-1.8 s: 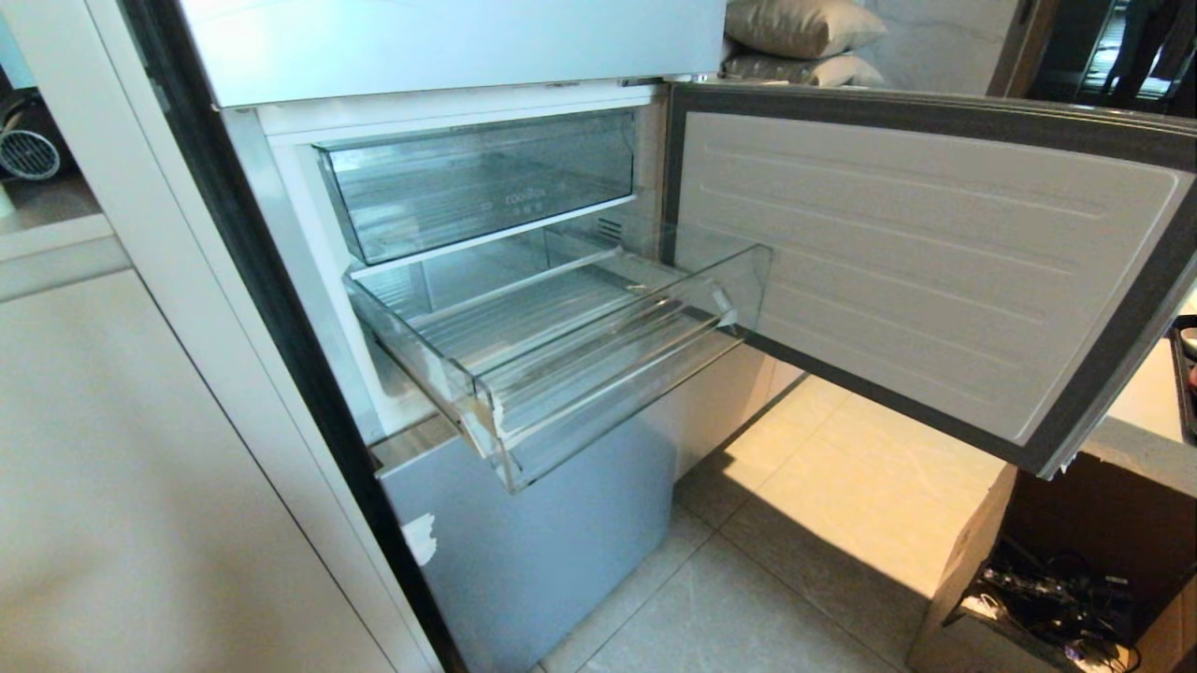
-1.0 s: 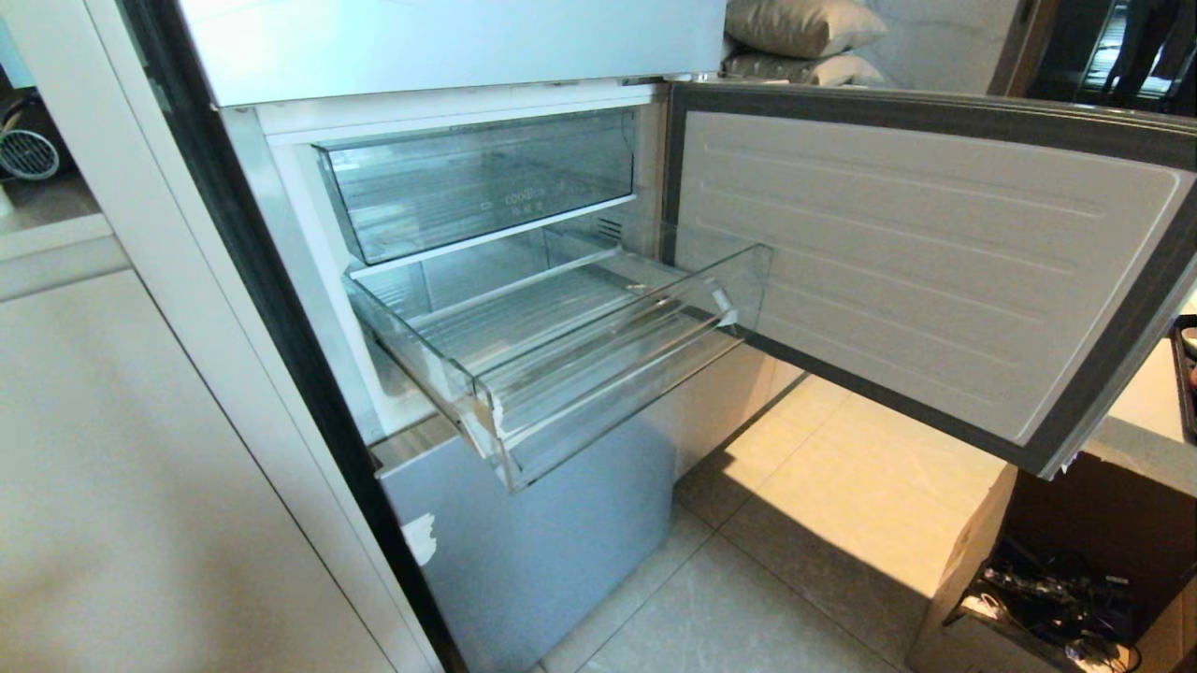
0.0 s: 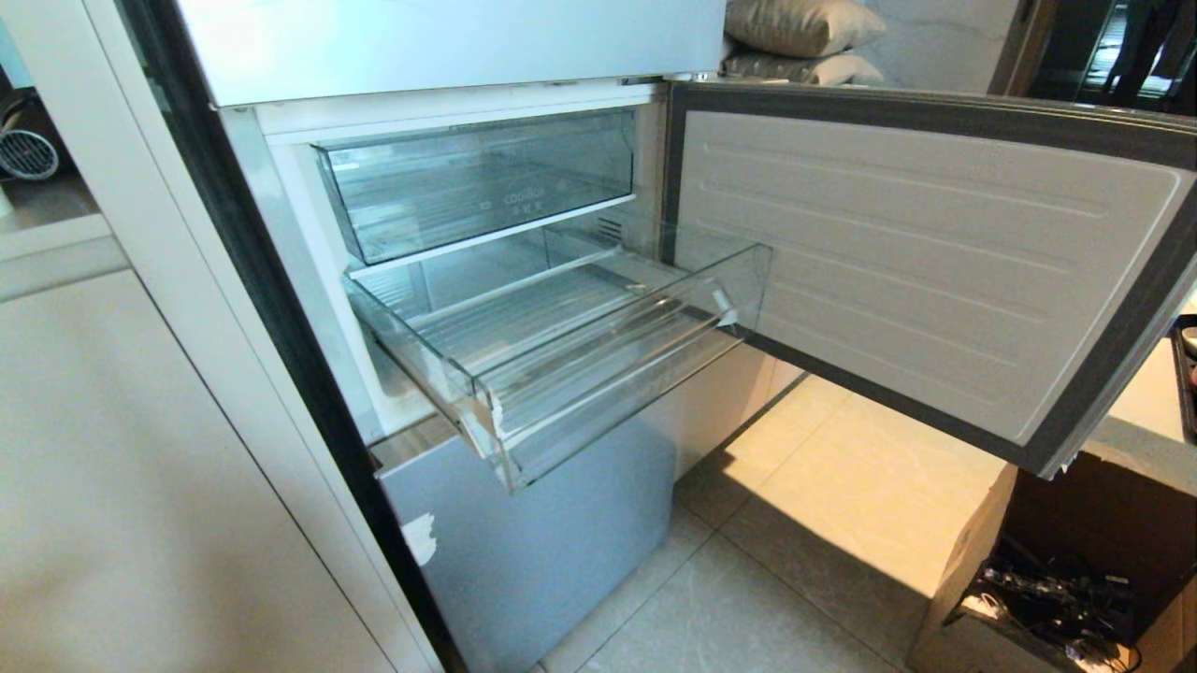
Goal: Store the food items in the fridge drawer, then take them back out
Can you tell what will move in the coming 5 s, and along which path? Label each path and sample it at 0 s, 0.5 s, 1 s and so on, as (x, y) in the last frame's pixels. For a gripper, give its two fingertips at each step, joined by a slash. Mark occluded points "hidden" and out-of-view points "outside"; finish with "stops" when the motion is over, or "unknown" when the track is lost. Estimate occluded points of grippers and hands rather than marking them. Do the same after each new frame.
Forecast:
clear plastic fridge drawer: (557, 344) (557, 344) (557, 344) (557, 344) (557, 344) (557, 344) (600, 340) (731, 348) (919, 371) (991, 398) (986, 439)
robot's right gripper: outside outside outside outside (1193, 663)/outside outside outside stops

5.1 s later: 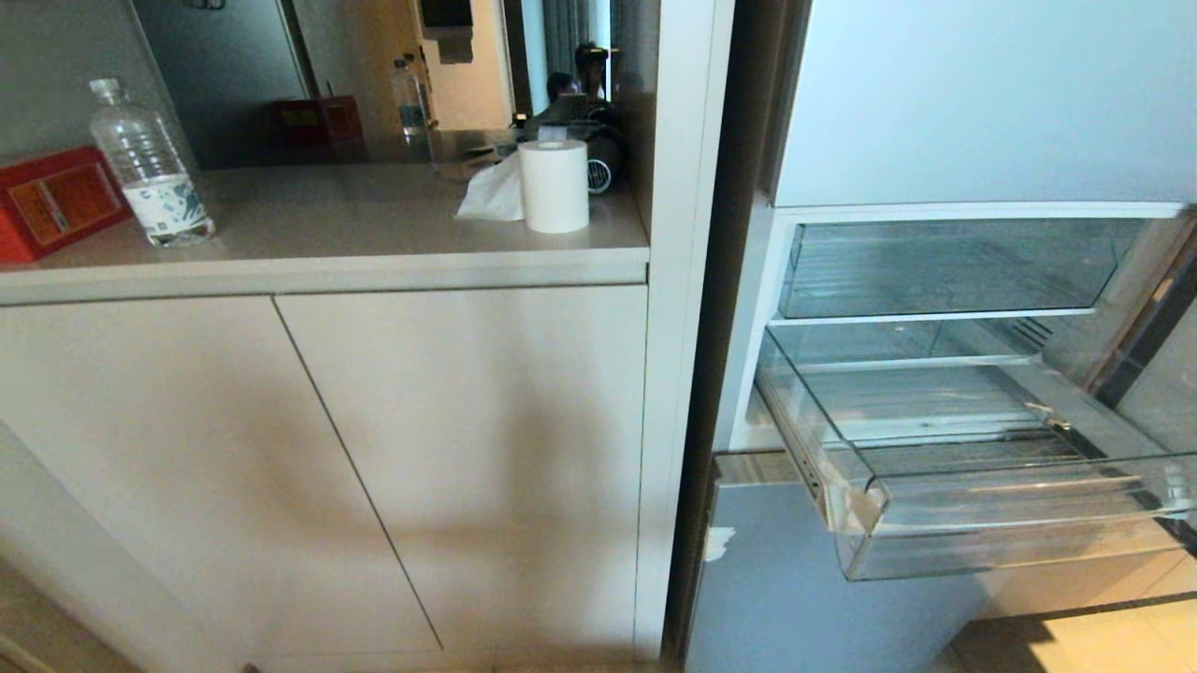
orange fruit: hidden hidden (1143, 635) (1044, 549) (945, 463) (892, 429) (892, 457) (892, 467) stops
robot's right gripper: outside outside (1172, 663)/outside (1013, 446)/(1082, 445) (891, 395)/(942, 398) (857, 416)/(908, 420) (854, 408)/(920, 415) (944, 395)/(984, 400) (1136, 502)/(1138, 503) outside outside

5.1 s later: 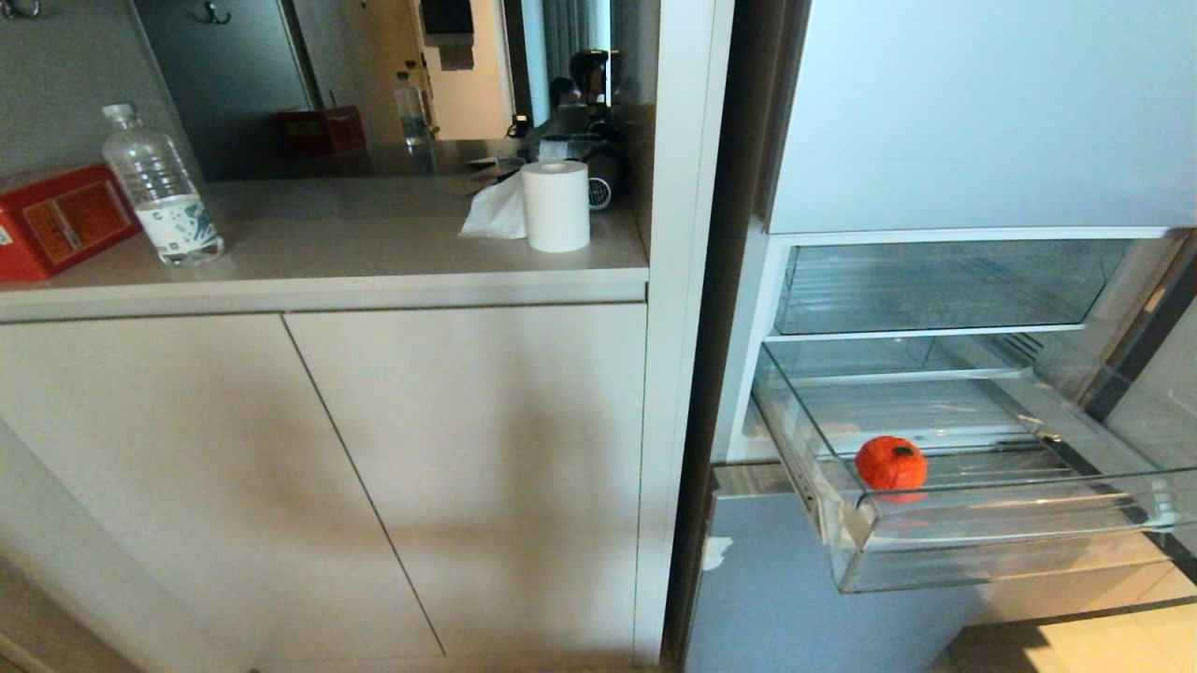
orange fruit: (892, 467) (774, 454) (656, 441) (546, 428) stops
clear plastic fridge drawer: (980, 466) (842, 447) (704, 429) (576, 411) stops
robot's right gripper: outside outside outside outside outside outside outside outside outside (1188, 413)/outside (1161, 424)/outside

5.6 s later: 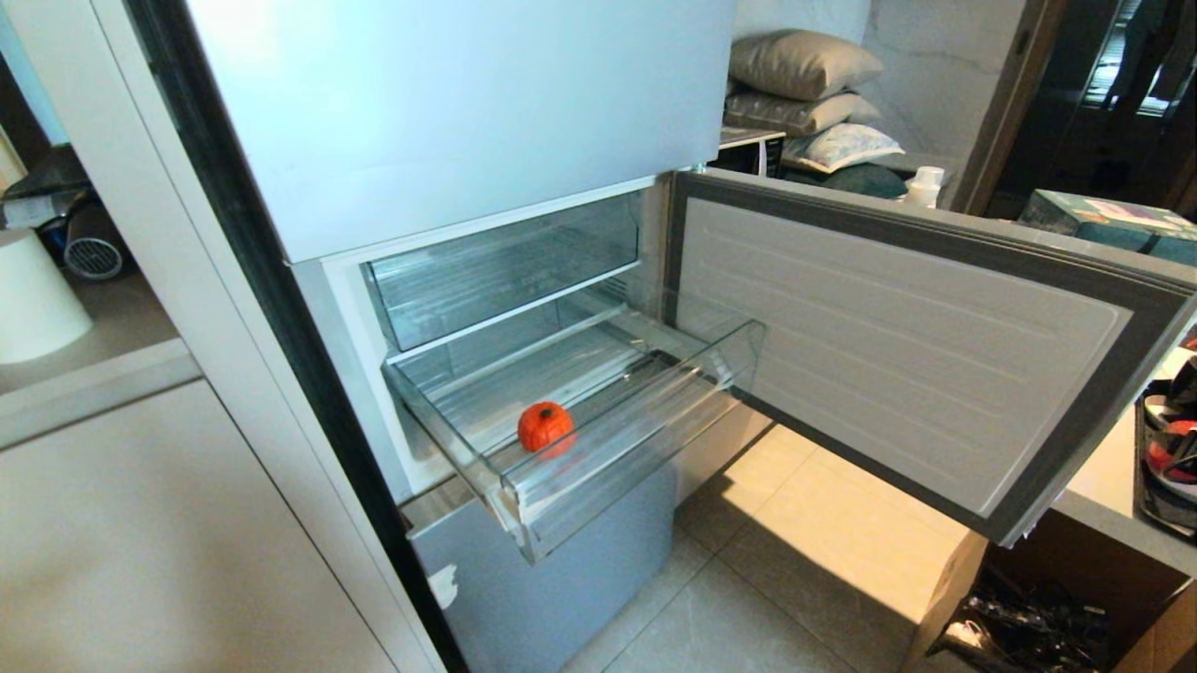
orange fruit: (546, 428) (546, 428) (546, 428) (546, 428) (546, 428) (546, 428) (588, 428) (689, 427) (747, 435) (793, 441) (793, 441)
red apple: (1173, 452) (1176, 452) hidden hidden hidden hidden hidden hidden hidden hidden (1092, 483)
clear plastic fridge drawer: (576, 411) (576, 411) (576, 411) (576, 411) (576, 411) (576, 411) (624, 412) (740, 414) (809, 427) (864, 437) (864, 437)
robot's right gripper: (1150, 426)/outside (1150, 421)/outside outside outside (1168, 642)/outside outside outside outside outside outside (1045, 457)/(1106, 457)

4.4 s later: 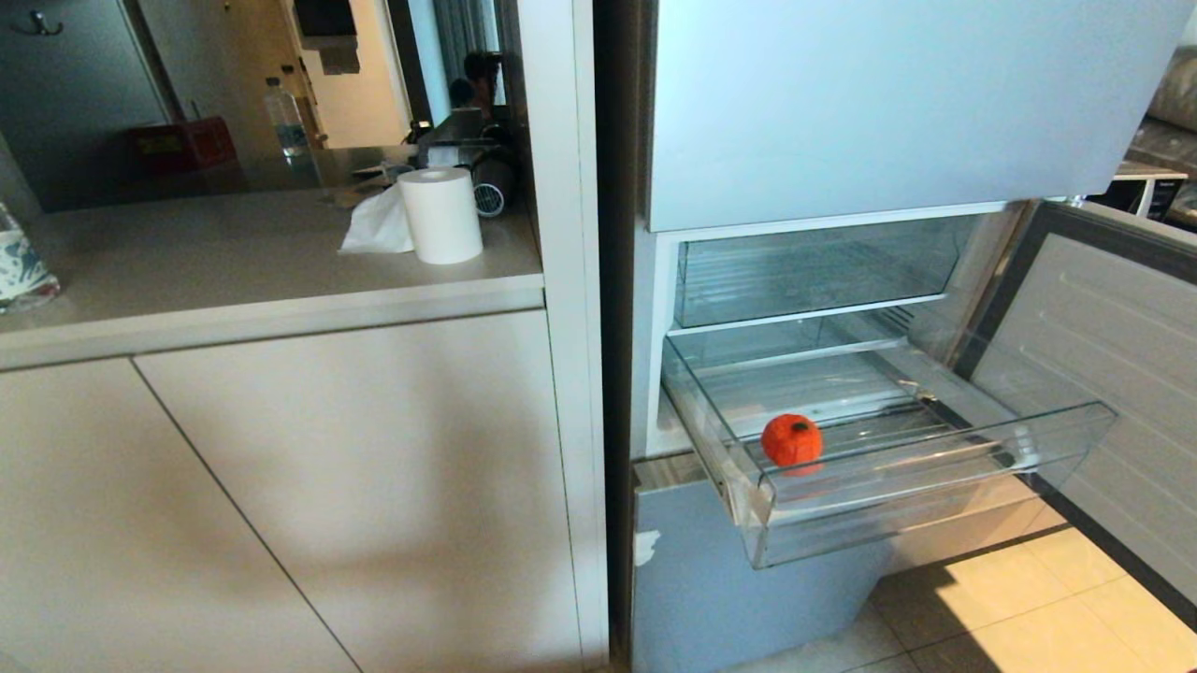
orange fruit: (793, 441) (793, 441) (793, 441) (793, 441) (793, 441) (793, 441) (793, 441) (789, 436) (768, 410) (747, 384) (729, 362)
red apple: hidden (1116, 526) (949, 409) (864, 381) (853, 395) (851, 406) (853, 403) (849, 398) (831, 380) (813, 362) (811, 345)
clear plastic fridge drawer: (864, 437) (864, 437) (864, 437) (864, 437) (864, 437) (864, 437) (864, 437) (860, 433) (841, 409) (822, 386) (806, 367)
robot's right gripper: outside (1091, 503)/(1156, 501) (881, 388)/(930, 391) (825, 358)/(872, 361) (825, 376)/(873, 379) (816, 373)/(878, 379) (867, 350)/(908, 353) (1021, 508)/(1024, 508) (958, 562)/(960, 562) (831, 453)/(833, 453) (789, 427)/(791, 428)

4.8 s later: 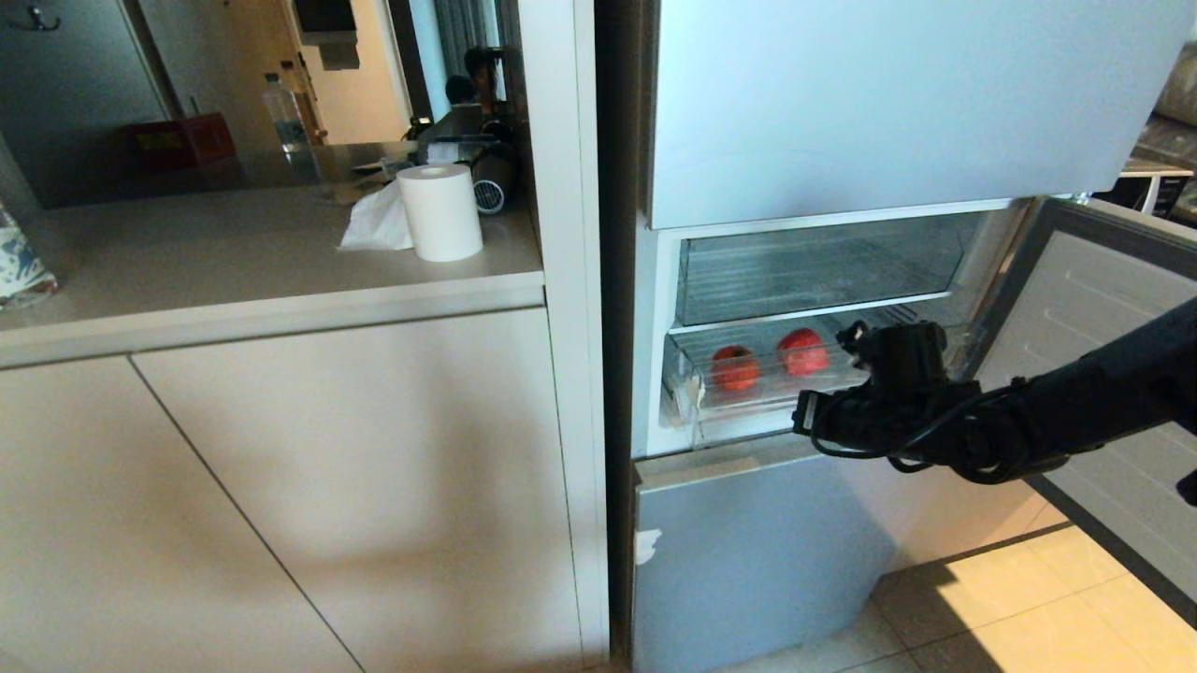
orange fruit: (735, 368) (721, 351) (716, 346) (716, 346) (716, 346) (617, 343) (477, 357) (460, 361) stops
red apple: (802, 351) (823, 336) (832, 336) (829, 331) (836, 336) (727, 325) (584, 318) (567, 320) stops
clear plastic fridge drawer: (810, 372) (800, 359) (797, 355) (797, 355) (797, 355) (684, 348) (533, 353) (514, 357) stops
robot's right gripper: (789, 412)/(790, 412) (822, 442)/(824, 442) (1009, 507)/(1011, 507) outside outside outside outside outside outside outside outside

